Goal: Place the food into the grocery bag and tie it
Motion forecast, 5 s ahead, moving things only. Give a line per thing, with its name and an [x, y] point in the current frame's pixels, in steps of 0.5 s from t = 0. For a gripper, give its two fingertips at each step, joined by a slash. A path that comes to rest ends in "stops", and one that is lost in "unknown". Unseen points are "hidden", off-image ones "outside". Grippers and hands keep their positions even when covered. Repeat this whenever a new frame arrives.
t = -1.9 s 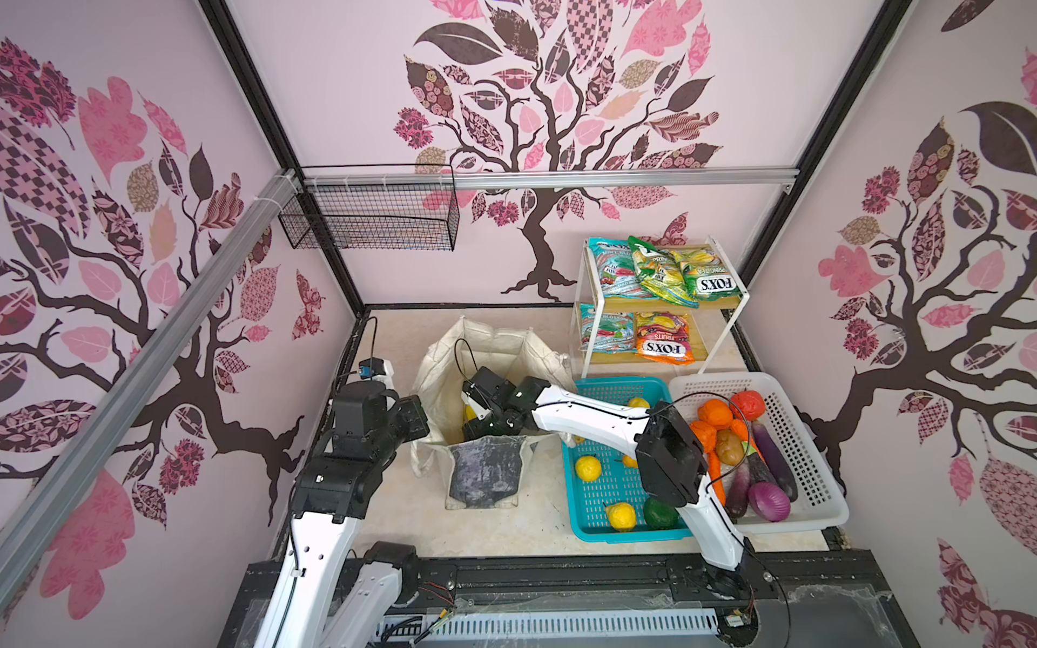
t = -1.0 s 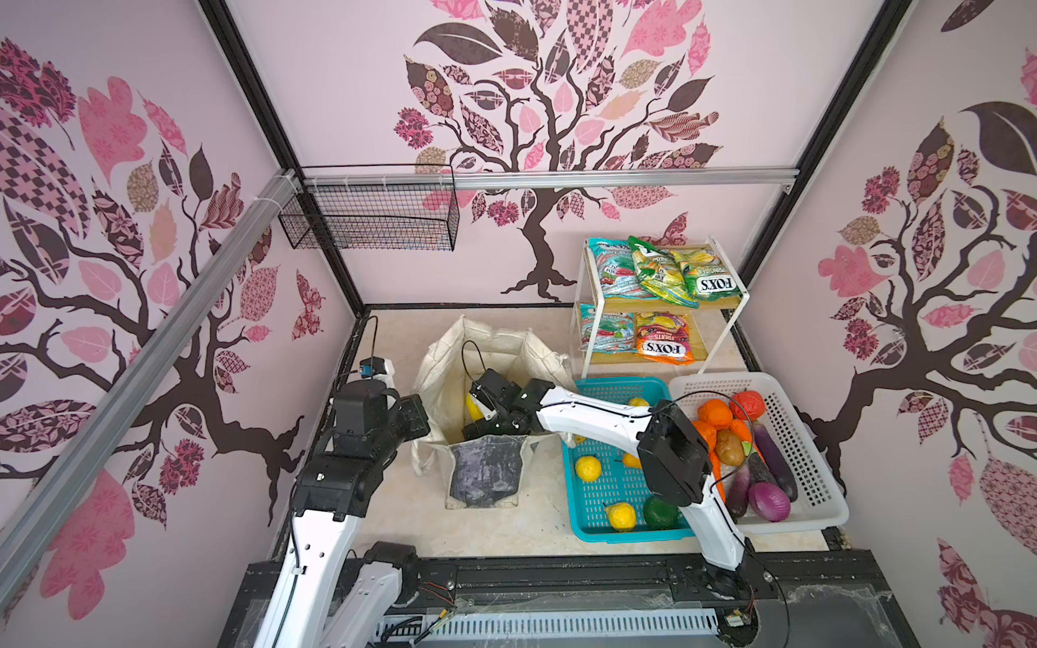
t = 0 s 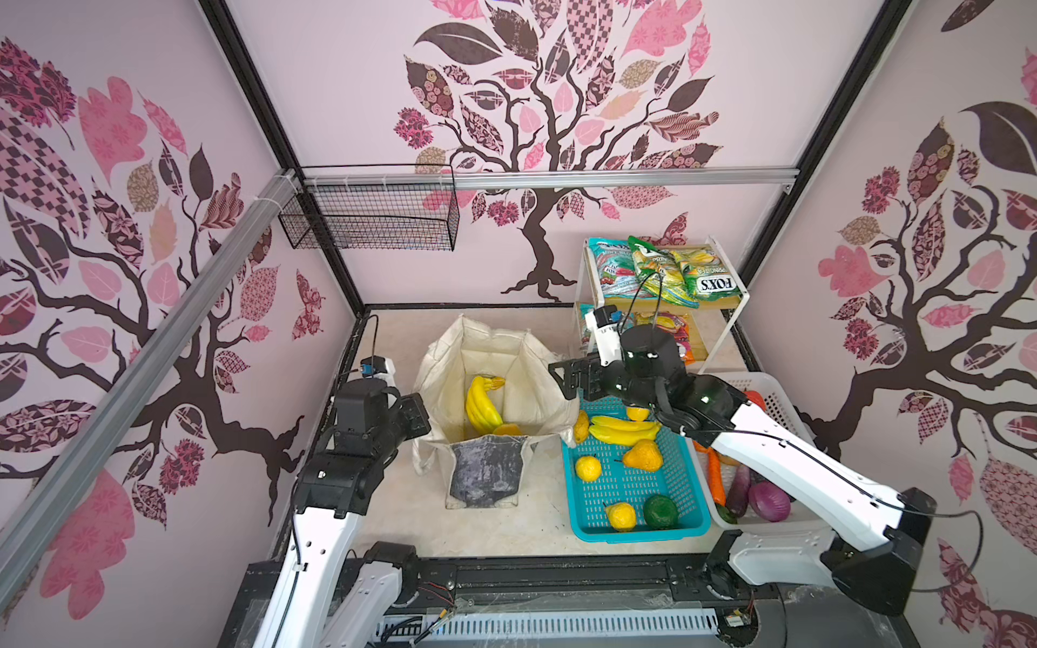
green Fox's candy packet: [705, 274] [705, 274] [705, 274] [705, 274] [705, 274] [703, 272] [702, 269] [697, 261] [694, 262] [688, 276] [676, 293]
robot's right gripper: [549, 368]/[586, 357] [641, 320]/[685, 310] [679, 287]/[716, 291] [691, 288]/[720, 290] [684, 290]/[706, 290] [687, 287]/[698, 287] [688, 275]/[689, 275] [685, 263]/[686, 263] [683, 259]/[684, 259] [688, 250]/[689, 250] [686, 269]/[686, 269]

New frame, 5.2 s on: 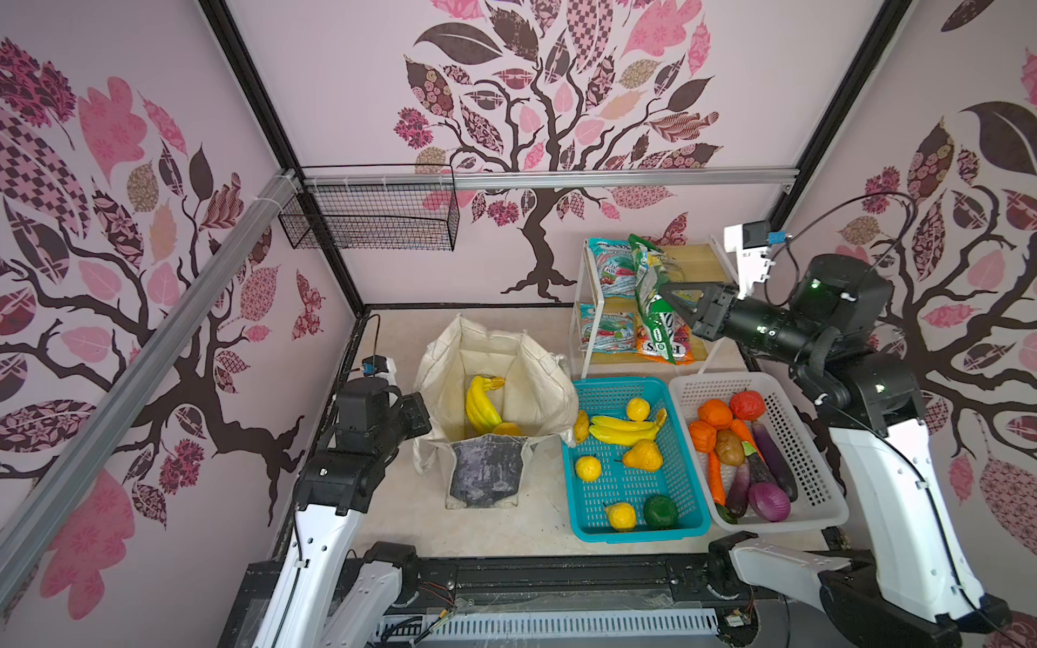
green Fox's candy packet: [659, 306] [562, 350] [517, 386] [491, 382] [492, 394] [492, 405] stops
robot's right gripper: [660, 288]/[660, 288] [567, 342]/[567, 342] [517, 376]/[518, 376] [493, 370]/[494, 370] [490, 376]/[491, 376] [473, 397]/[473, 397] [445, 409]/[480, 397] [495, 355]/[534, 338] [626, 299]/[662, 298] [656, 281]/[682, 282] [624, 284]/[651, 279]

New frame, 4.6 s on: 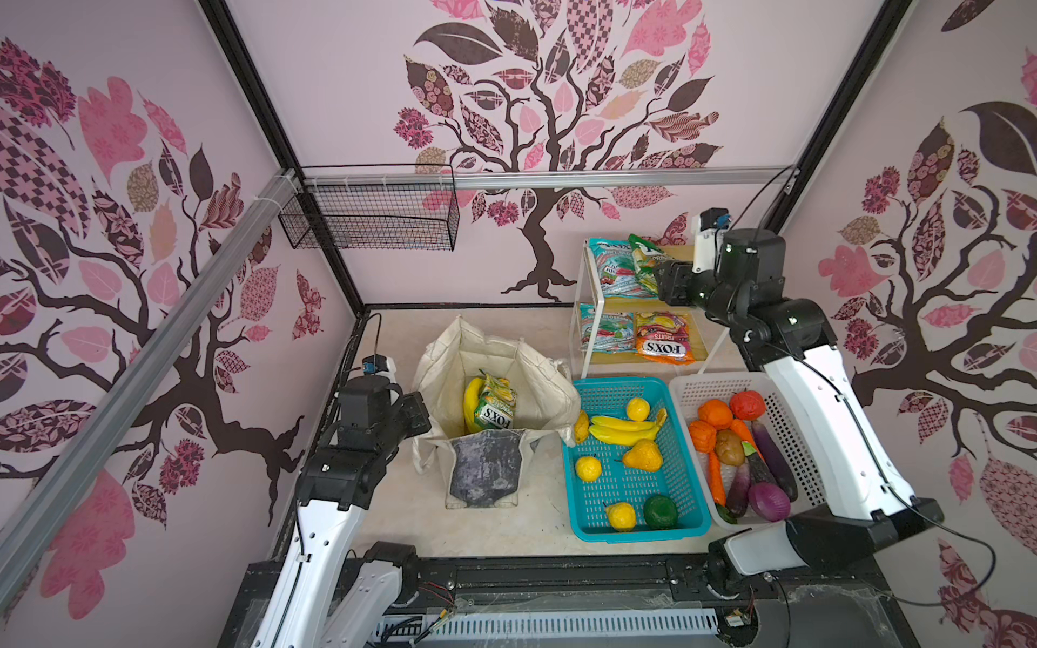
green and yellow candy packet: [661, 272] hidden hidden [666, 280] [666, 285] [662, 300] [608, 341] [549, 374] [505, 396] [480, 422] [481, 428]
robot's right gripper: [653, 270]/[680, 270] [626, 285]/[653, 279] [636, 286]/[652, 282] [650, 278]/[652, 278] [669, 262]/[670, 262] [669, 271]/[670, 271] [636, 296]/[637, 296] [541, 342]/[542, 341] [495, 371]/[496, 371] [468, 421]/[469, 421] [455, 439]/[456, 439]

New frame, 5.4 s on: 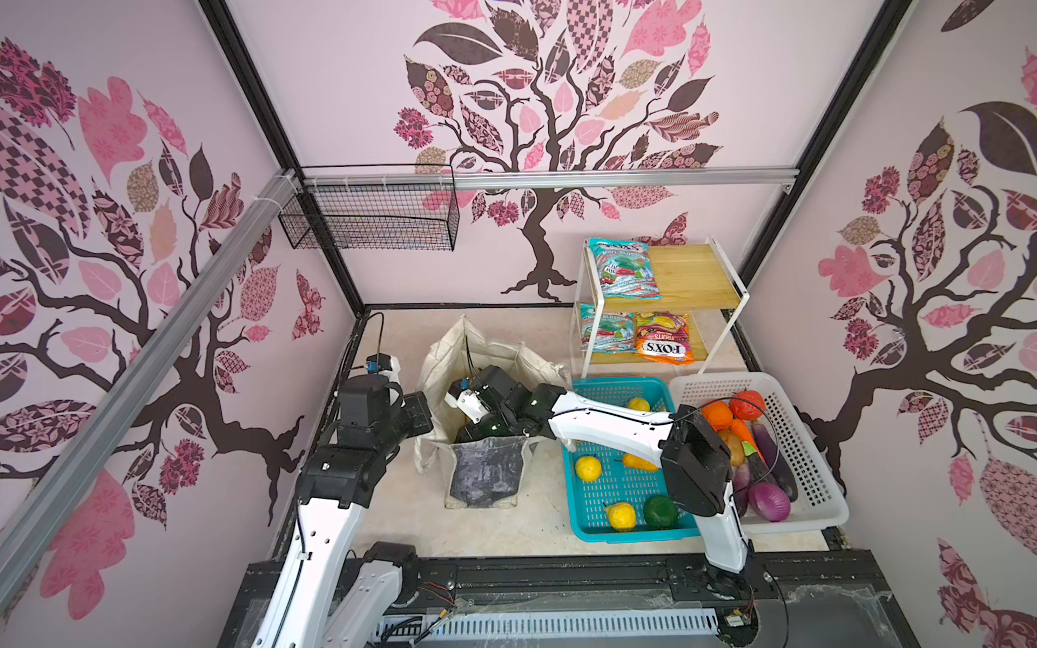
robot's right gripper: [453, 450]/[461, 445] [459, 425]/[492, 404] [612, 296]/[648, 297] [660, 283]/[689, 296] [640, 288]/[664, 293] [649, 293]/[667, 295] [664, 293]/[679, 294] [663, 292]/[693, 292] [615, 302]/[648, 291] [611, 309]/[643, 297] [611, 313]/[632, 305]

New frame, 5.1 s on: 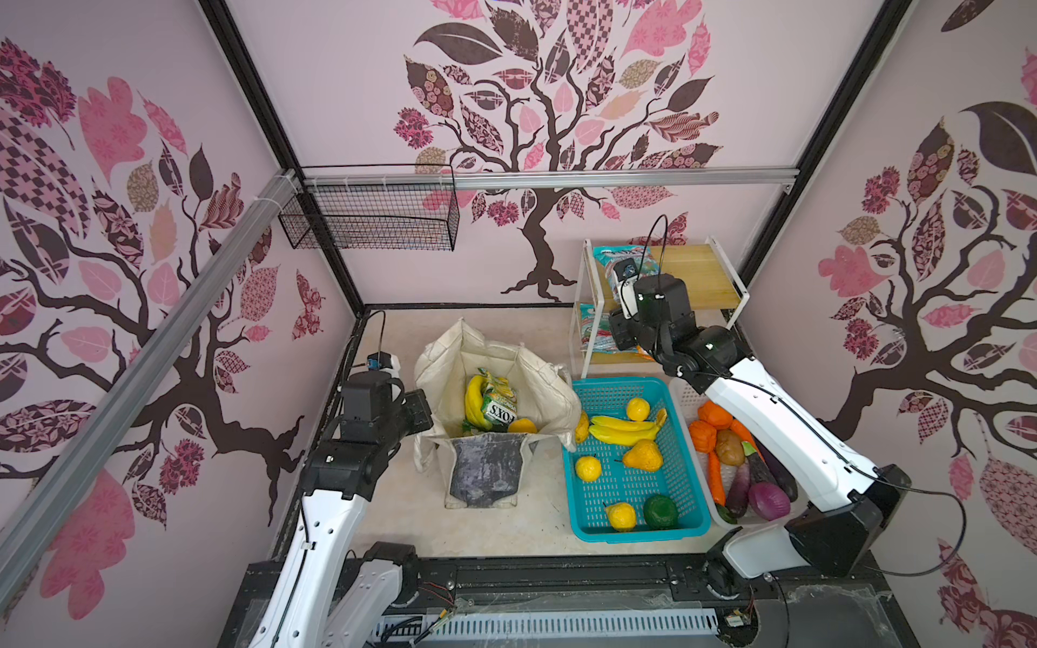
teal candy packet: [627, 274] [627, 274] [627, 274] [627, 274] [626, 273] [624, 272] [619, 272] [622, 276] [615, 299] [602, 330] [575, 348]
robot's right gripper: [612, 312]/[631, 304] [618, 303]/[624, 301] [614, 296]/[634, 289] [607, 301]/[633, 291] [605, 297]/[636, 286] [619, 293]/[630, 289] [621, 288]/[629, 285] [630, 288]/[637, 286] [643, 288]/[647, 287] [625, 310]/[626, 310] [588, 340]/[588, 340]

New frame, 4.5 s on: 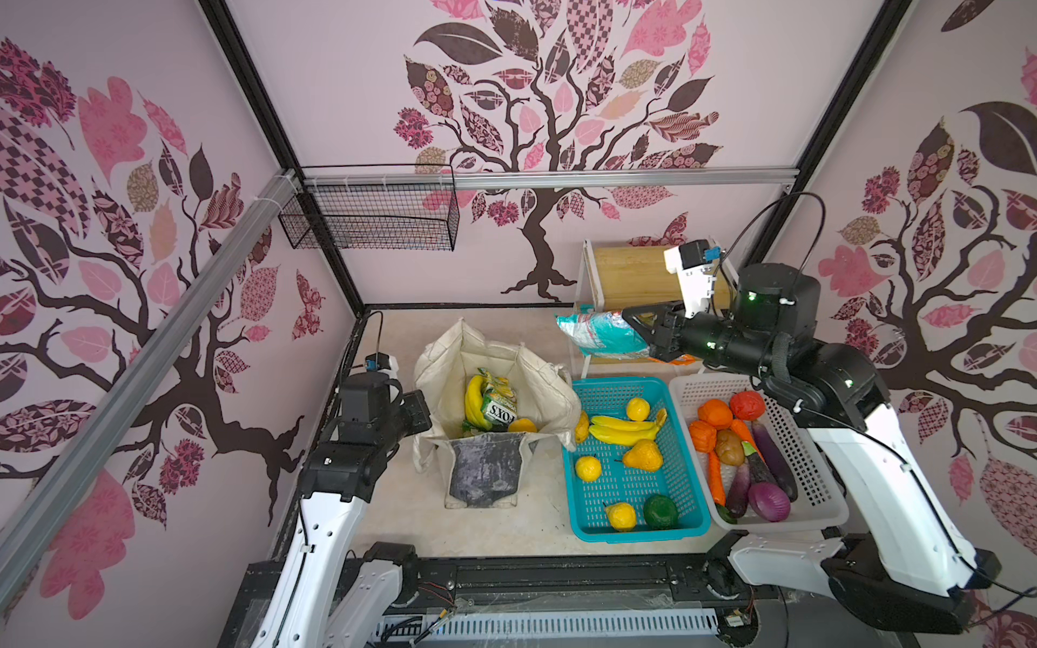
teal candy packet: [601, 332] [573, 349] [546, 367] [521, 384] [511, 401] [501, 418] [500, 419] [501, 418] [501, 418] [502, 418] [488, 411]
robot's right gripper: [622, 313]/[623, 313] [586, 340]/[586, 340] [544, 351]/[545, 351] [514, 371]/[515, 370] [488, 401]/[489, 400] [463, 416]/[488, 406] [499, 392]/[534, 381] [559, 393]/[590, 393] [562, 402]/[573, 402] [566, 401]/[567, 401] [563, 358]/[564, 358]

